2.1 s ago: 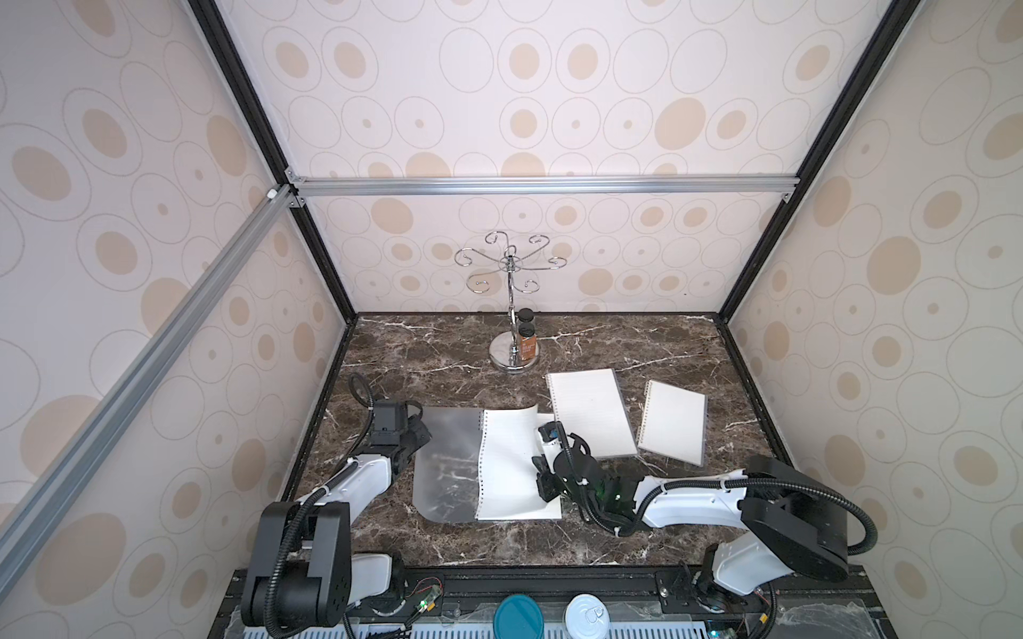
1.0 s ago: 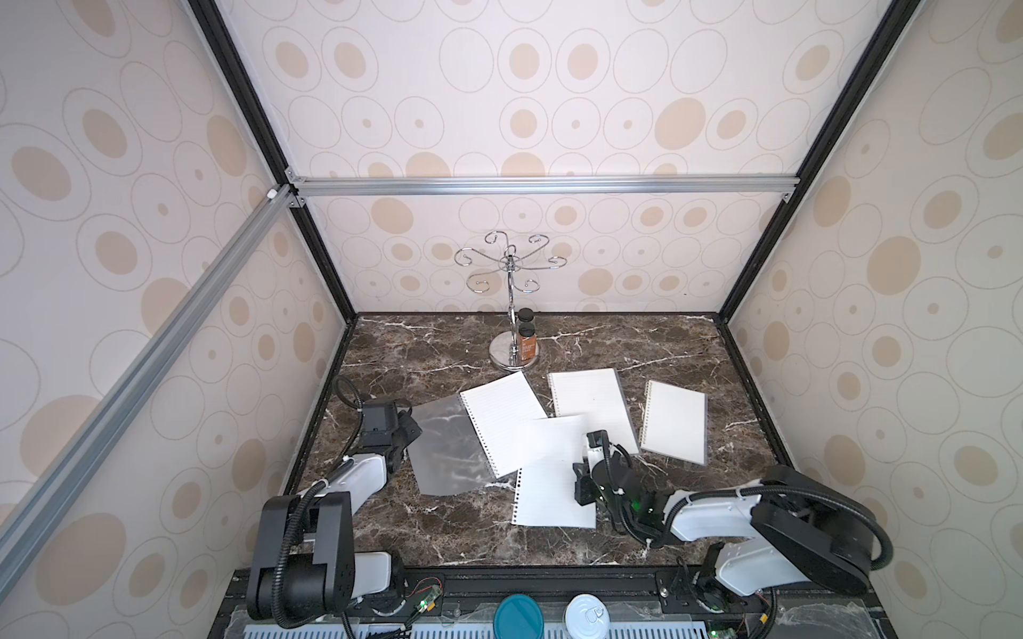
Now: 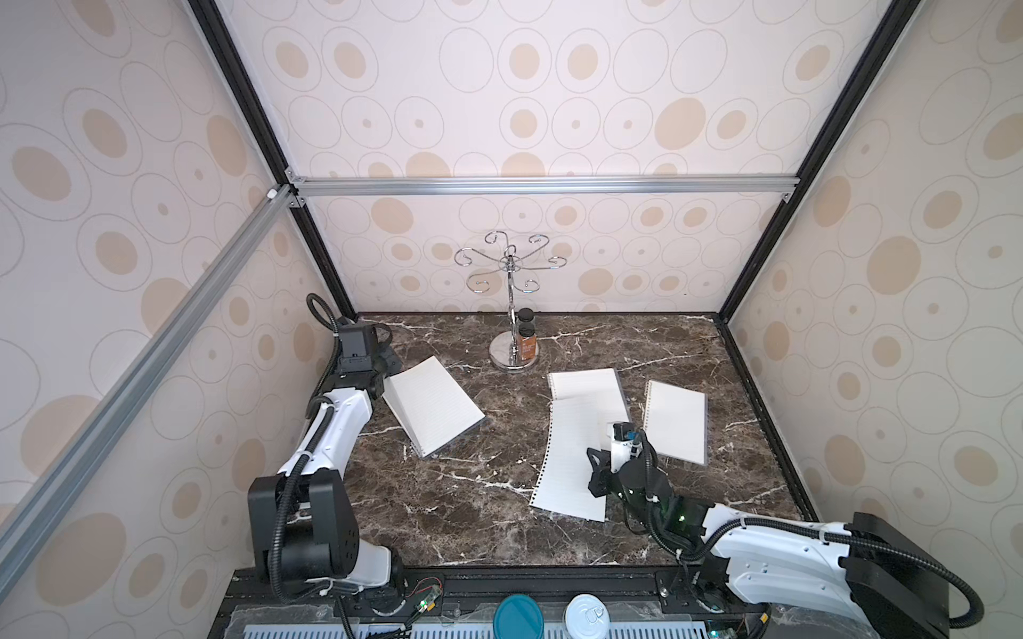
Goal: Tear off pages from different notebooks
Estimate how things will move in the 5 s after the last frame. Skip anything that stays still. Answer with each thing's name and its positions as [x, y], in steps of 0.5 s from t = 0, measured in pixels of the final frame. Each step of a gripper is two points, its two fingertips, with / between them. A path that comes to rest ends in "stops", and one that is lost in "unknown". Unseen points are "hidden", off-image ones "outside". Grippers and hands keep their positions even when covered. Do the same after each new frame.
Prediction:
white perforated page: [575, 458] [563, 461] [551, 463] [539, 463] [489, 482] [452, 494] [438, 490] stops
robot's left gripper: [380, 358]/[380, 358] [409, 364]/[409, 364] [438, 352]/[447, 347] [422, 350]/[453, 335] [382, 396]/[420, 377] [389, 411]/[429, 396] [391, 411]/[432, 398] [388, 410]/[430, 397] [402, 412]/[440, 401] [453, 419]/[483, 410] [505, 433]/[534, 427]
robot's right gripper: [589, 449]/[589, 449] [575, 452]/[575, 452] [567, 453]/[567, 453] [548, 453]/[548, 453] [479, 472]/[479, 472] [470, 478]/[471, 479] [451, 480]/[457, 480] [460, 473]/[481, 468] [537, 438]/[565, 429] [614, 428]/[641, 431] [615, 432]/[638, 437]

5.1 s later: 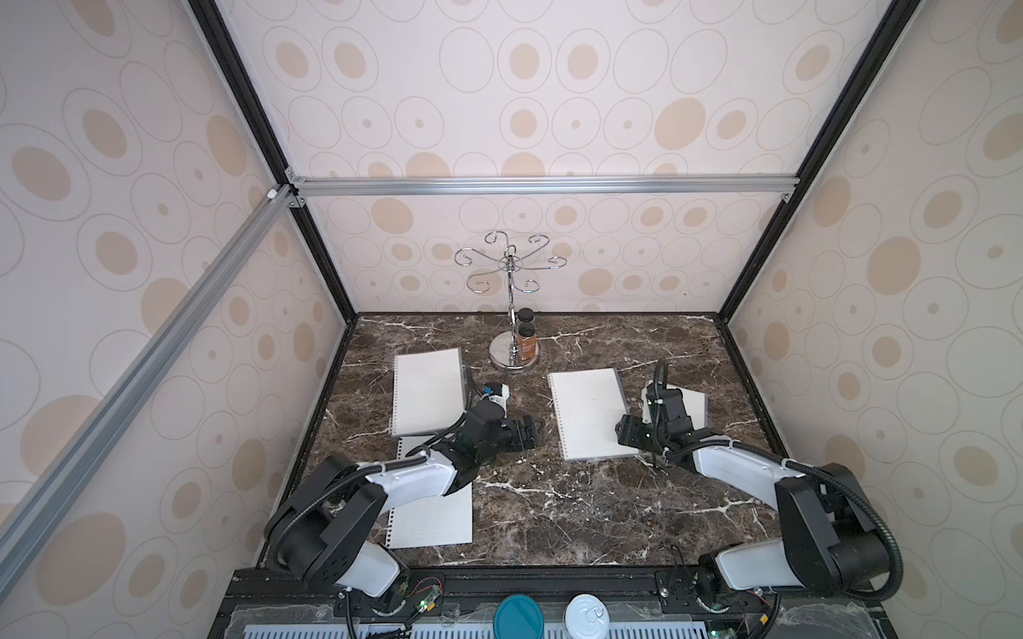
large white spiral notebook: [591, 414] [588, 413] [585, 413] [572, 422] [547, 442] [532, 450] stops
robot's left gripper: [515, 428]/[545, 422] [549, 411]/[579, 405] [554, 405]/[584, 398] [543, 413]/[573, 405] [506, 443]/[538, 435] [481, 445]/[517, 438] [440, 437]/[476, 428] [483, 422]/[515, 422] [537, 424]/[561, 427] [564, 427]/[585, 434] [557, 430]/[575, 436]
robot's right gripper: [616, 427]/[639, 433] [609, 414]/[628, 420] [606, 415]/[623, 420] [592, 423]/[608, 427] [561, 448]/[577, 449] [560, 438]/[579, 438] [614, 413]/[641, 414] [633, 421]/[660, 422] [630, 419]/[657, 420] [639, 419]/[670, 422] [663, 421]/[692, 431]

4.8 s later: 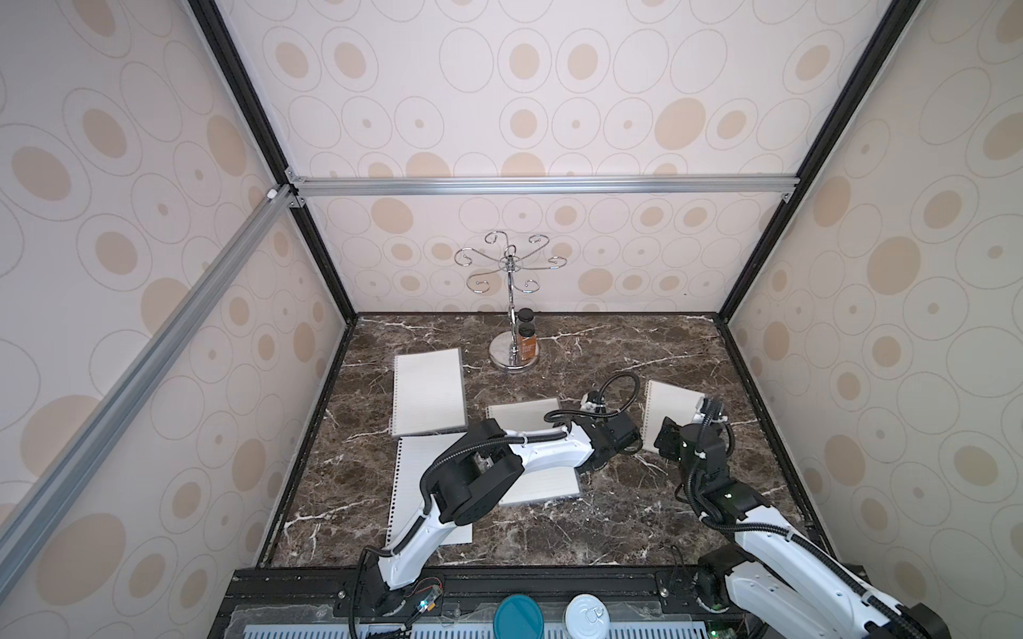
robot's left gripper: [557, 428]/[577, 435] [558, 430]/[572, 434] [558, 431]/[565, 434] [557, 426]/[563, 428] [555, 421]/[566, 423] [553, 427]/[567, 428] [552, 437]/[561, 437] [551, 435]/[558, 435] [552, 435]/[555, 435] [557, 423]/[557, 423] [550, 421]/[550, 421]
robot's right gripper: [666, 418]/[697, 429] [661, 421]/[690, 431] [660, 421]/[689, 431] [660, 421]/[690, 430] [660, 421]/[690, 430] [659, 421]/[688, 431] [659, 420]/[688, 430] [658, 422]/[688, 431] [658, 421]/[687, 431] [658, 421]/[688, 431] [629, 429]/[653, 435]

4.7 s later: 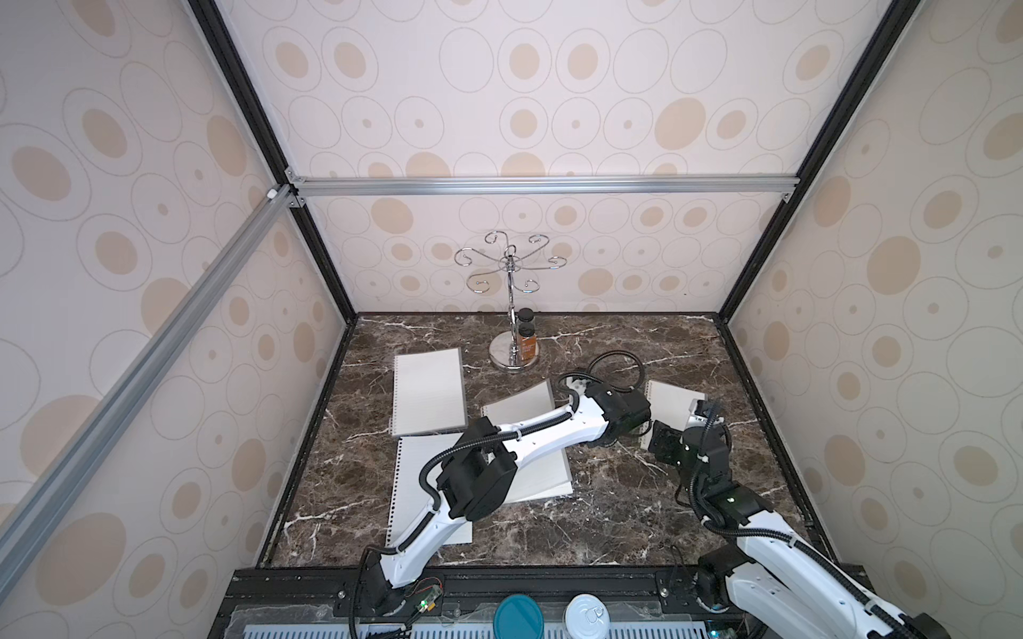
robot's left gripper: [557, 419]/[557, 419] [534, 416]/[534, 416] [518, 415]/[518, 415] [509, 417]/[509, 417] [492, 412]/[492, 412] [496, 411]/[496, 411] [497, 413]/[497, 413] [498, 414]/[498, 414] [494, 414]/[495, 414] [480, 404]/[498, 403] [486, 401]/[504, 401]
robot's right gripper: [657, 422]/[686, 431] [605, 433]/[627, 438] [544, 440]/[561, 438] [522, 437]/[537, 436] [501, 453]/[515, 449] [502, 445]/[520, 440] [504, 430]/[520, 427] [499, 431]/[514, 428] [497, 431]/[510, 428] [487, 441]/[499, 436] [486, 443]/[498, 436]

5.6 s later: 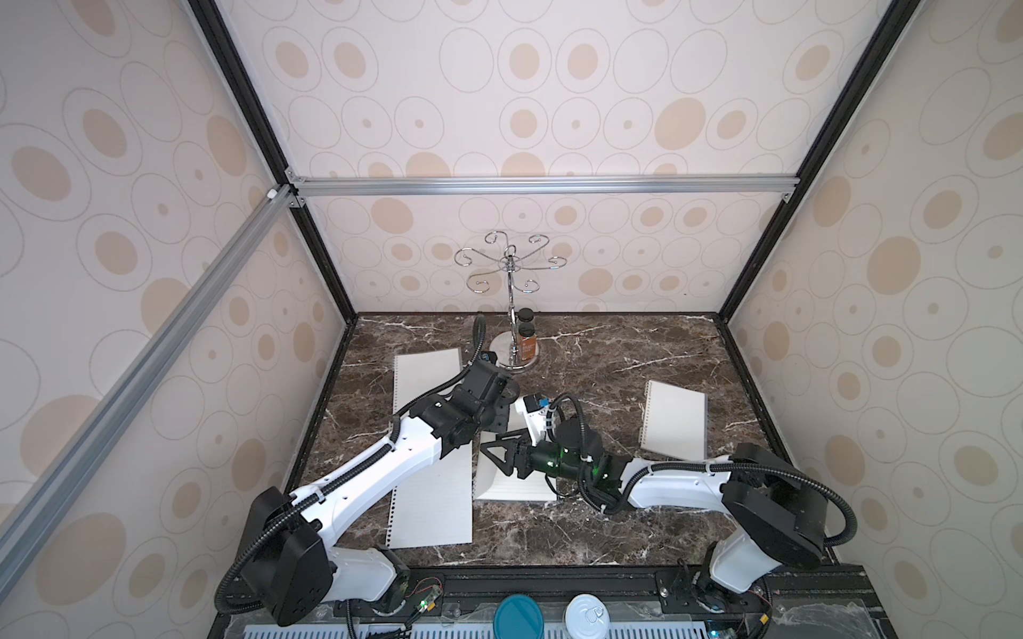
robot's left gripper: [489, 406]/[502, 407] [488, 402]/[490, 402] [484, 403]/[489, 403] [476, 400]/[493, 400] [482, 385]/[495, 386] [487, 397]/[492, 398] [484, 400]/[484, 400] [483, 397]/[483, 397] [485, 391]/[496, 392] [533, 429]/[547, 431] [546, 454]/[561, 458]
robot's right gripper: [482, 447]/[494, 439] [491, 448]/[503, 440] [493, 450]/[504, 441] [478, 454]/[489, 444] [475, 462]/[486, 450] [473, 464]/[484, 452] [475, 464]/[486, 451] [491, 456]/[502, 441] [517, 439]/[531, 427] [596, 416]/[614, 420] [626, 415]/[649, 420]

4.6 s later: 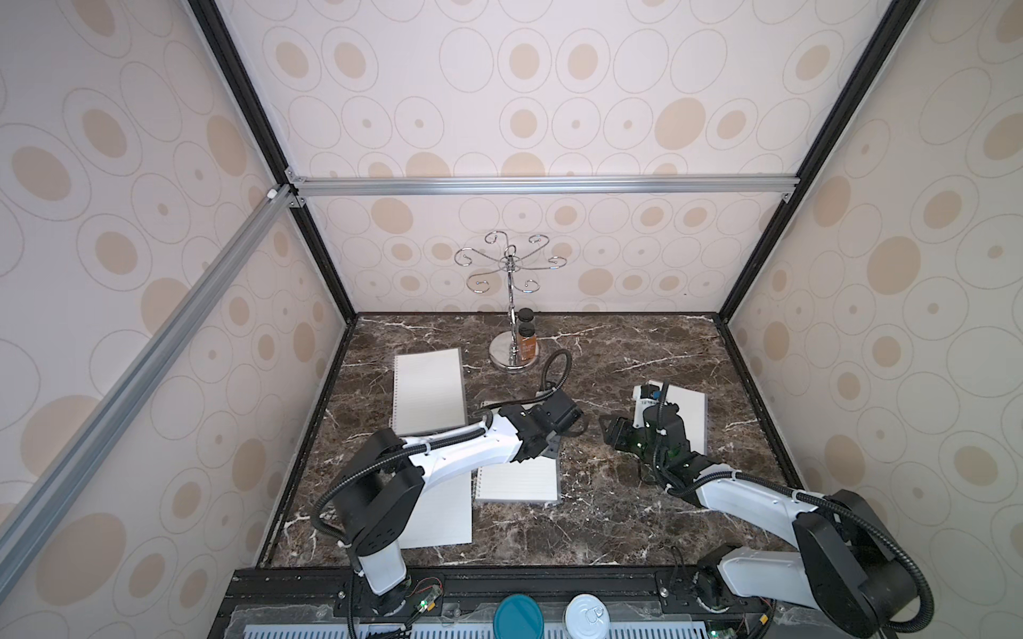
robot's left gripper: [533, 435]/[547, 437] [547, 456]/[562, 461] [544, 455]/[561, 460] [553, 457]/[557, 459] [559, 446]/[563, 447] [548, 451]/[559, 456] [548, 452]/[555, 454] [548, 452]/[558, 456] [545, 454]/[552, 456] [547, 450]/[547, 450] [542, 444]/[542, 444]
robot's right gripper: [601, 417]/[620, 421] [631, 415]/[654, 419] [638, 415]/[663, 419] stops

